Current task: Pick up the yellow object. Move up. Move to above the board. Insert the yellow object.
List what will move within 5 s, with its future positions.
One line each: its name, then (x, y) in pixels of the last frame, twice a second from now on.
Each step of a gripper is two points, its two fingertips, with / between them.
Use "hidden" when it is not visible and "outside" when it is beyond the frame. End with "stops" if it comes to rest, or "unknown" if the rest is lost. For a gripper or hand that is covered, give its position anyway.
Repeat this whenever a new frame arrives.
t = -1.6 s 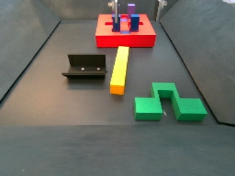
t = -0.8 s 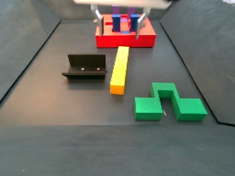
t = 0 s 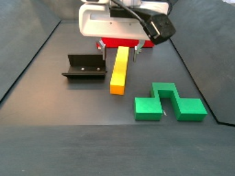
yellow bar: (120, 70) (120, 70) (120, 70) (120, 70) (121, 70) (125, 69) (129, 69) (130, 69) (130, 62) (134, 35) (139, 1)
gripper: (104, 57)/(132, 60) (106, 61)/(133, 63) (110, 64)/(136, 66) (113, 67)/(138, 69) (114, 68)/(139, 70) (121, 68)/(133, 69) (122, 67)/(133, 67) (123, 67)/(135, 67) (122, 63)/(134, 64) (124, 38)/(138, 39) outside

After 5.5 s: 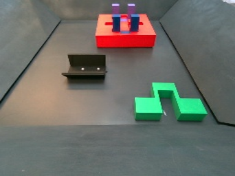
yellow bar: hidden hidden hidden hidden (127, 1) (127, 3) (127, 5) (127, 6) (126, 7) (125, 8) (126, 11)
gripper: outside outside outside outside outside (117, 7)/(127, 7) (121, 6)/(130, 6) (118, 5)/(128, 5) (118, 5)/(127, 5) (119, 7)/(128, 6) (120, 9)/(129, 9)

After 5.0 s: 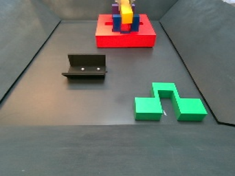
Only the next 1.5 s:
yellow bar: (126, 11) (125, 10) (125, 13) (125, 16)
gripper: (120, 9)/(129, 9) (118, 9)/(127, 9) (118, 12)/(126, 12) (119, 16)/(128, 15)

